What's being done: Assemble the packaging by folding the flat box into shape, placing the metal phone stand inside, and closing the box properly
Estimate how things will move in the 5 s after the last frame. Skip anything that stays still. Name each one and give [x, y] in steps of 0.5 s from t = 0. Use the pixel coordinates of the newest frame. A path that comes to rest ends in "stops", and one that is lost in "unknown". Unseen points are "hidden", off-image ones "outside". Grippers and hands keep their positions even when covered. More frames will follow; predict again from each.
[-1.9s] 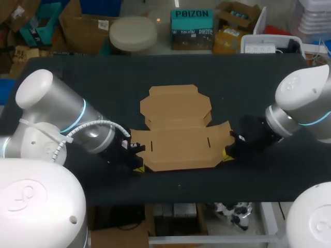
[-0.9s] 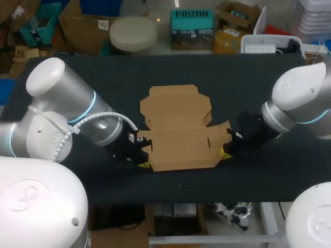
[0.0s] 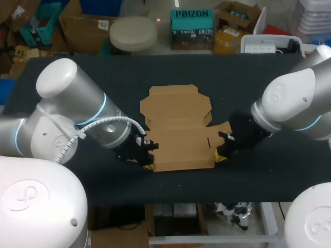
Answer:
robot's left gripper: [150, 164] [151, 164] [153, 163] [156, 164] [157, 165] [159, 166] [160, 167] [161, 164] [155, 157] [149, 150] [139, 130]
robot's right gripper: [219, 158] [216, 159] [215, 159] [214, 160] [213, 163] [212, 163] [210, 165] [212, 161] [224, 155] [234, 144] [241, 121]

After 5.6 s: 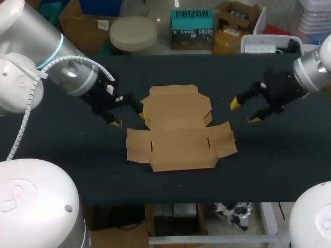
robot's left gripper: [129, 117] [130, 111] [125, 101] [122, 95] [120, 92] [120, 91] [119, 91] stops
robot's right gripper: [244, 113] [244, 110] [239, 107] [232, 104] [226, 102] [221, 102] [215, 103] [210, 103] [207, 104] [205, 103] [207, 98]

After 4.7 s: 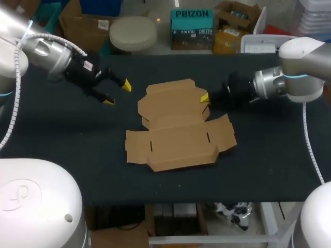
brown cardboard box: [178, 129] [179, 128] [177, 123] [178, 119] [179, 119] [179, 117] [179, 111] [178, 108] [176, 105] stops
robot's left gripper: [118, 94] [118, 94] [119, 91] [123, 85] [126, 85] [129, 83] [139, 78] [149, 77] [152, 78] [156, 78] [156, 78]
robot's right gripper: [205, 101] [207, 99] [206, 94] [211, 91] [212, 91] [210, 88] [212, 84] [211, 82] [210, 79] stops

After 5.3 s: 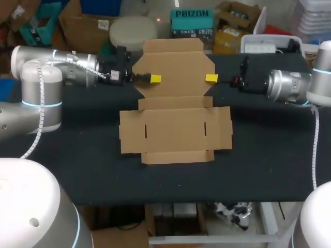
brown cardboard box: [175, 103] [174, 101] [173, 95] [175, 91] [178, 87] [181, 85] [182, 85] [182, 86] [183, 86] [185, 87] [185, 81]
robot's left gripper: [156, 78] [155, 76] [153, 71] [157, 65] [161, 62] [162, 61] [163, 62] [163, 63] [164, 63] [166, 65] [167, 59]
robot's right gripper: [209, 78] [210, 77] [225, 74] [241, 82] [244, 86] [239, 85] [237, 104] [238, 115] [232, 121] [224, 133] [222, 134]

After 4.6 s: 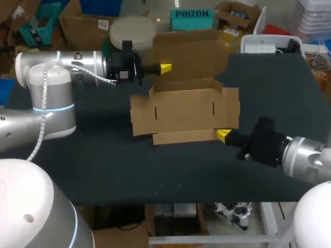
brown cardboard box: [186, 87] [185, 79] [184, 76] [183, 80] [182, 82] [180, 85] stops
robot's left gripper: [166, 65] [167, 58] [164, 57] [160, 60] [158, 65] [160, 66] stops
robot's right gripper: [222, 134] [222, 134] [222, 138] [221, 141] [219, 144] [215, 147] [205, 150] [200, 148] [189, 147] [184, 144] [184, 141]

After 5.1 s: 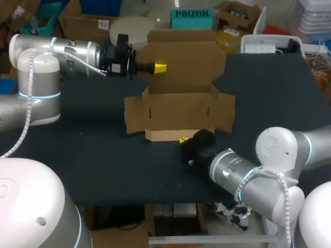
brown cardboard box: [180, 86] [180, 86] [180, 86] [180, 86] [181, 88] [181, 93] [182, 98] [183, 100] stops
robot's left gripper: [161, 66] [161, 66] [161, 66] [161, 66] [163, 69] [162, 82] [163, 90] [163, 95] stops

